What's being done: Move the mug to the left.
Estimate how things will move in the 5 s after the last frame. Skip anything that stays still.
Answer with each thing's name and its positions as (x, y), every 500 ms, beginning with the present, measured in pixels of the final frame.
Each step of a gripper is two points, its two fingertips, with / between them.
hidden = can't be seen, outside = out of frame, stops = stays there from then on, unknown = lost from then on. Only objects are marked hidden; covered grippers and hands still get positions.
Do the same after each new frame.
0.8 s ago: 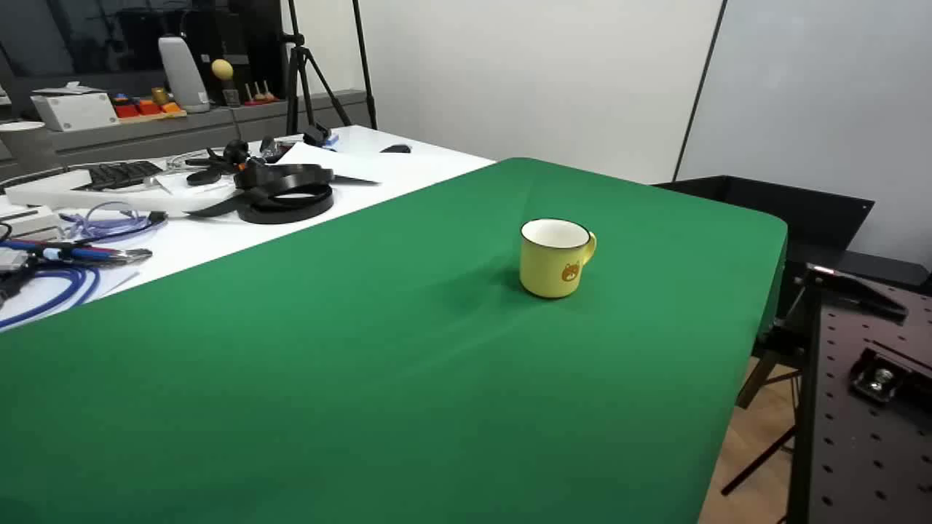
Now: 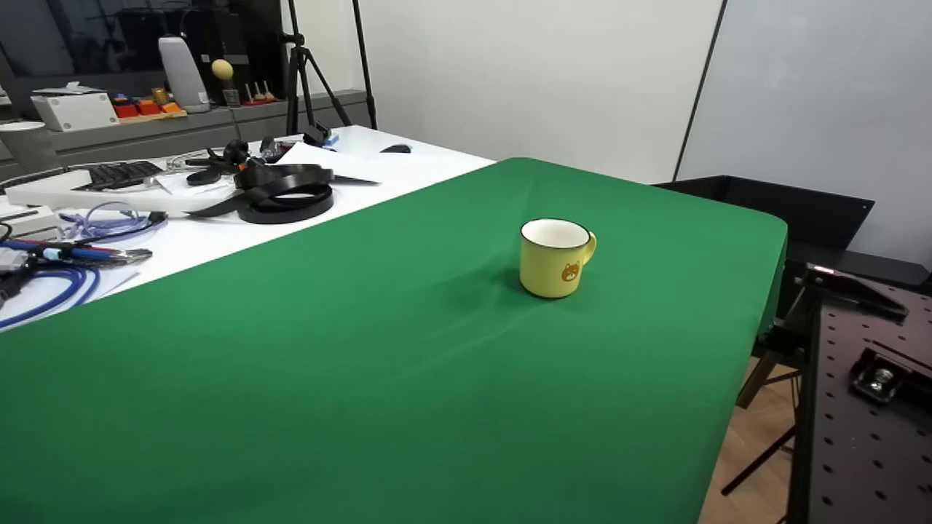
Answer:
gripper: outside outside (486, 61)/(415, 59) (508, 74)/(445, 78) (534, 129)/(478, 138) (560, 183)/(512, 196) (578, 221)/(532, 235) (586, 228)/(540, 243) (585, 234)/(555, 245) (578, 240)/(572, 243) (573, 228)/(550, 237)

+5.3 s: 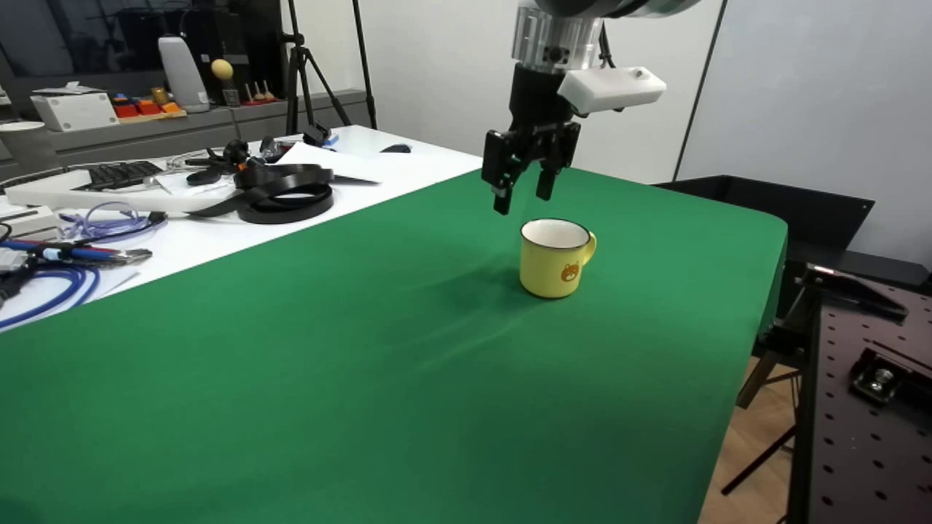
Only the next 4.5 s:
yellow mug: (555, 258) (562, 258) (568, 259) (579, 259) (584, 248) (540, 217) (522, 208) (541, 242) (536, 261) (533, 261)
gripper: (541, 198)/(503, 211) (529, 191)/(482, 203) (564, 230)/(517, 242) (598, 265)/(566, 276) (592, 264)/(584, 267) (519, 215)/(513, 217) (503, 207)/(498, 208) (526, 244)/(521, 246) (528, 239)/(509, 245) (516, 180)/(478, 192)

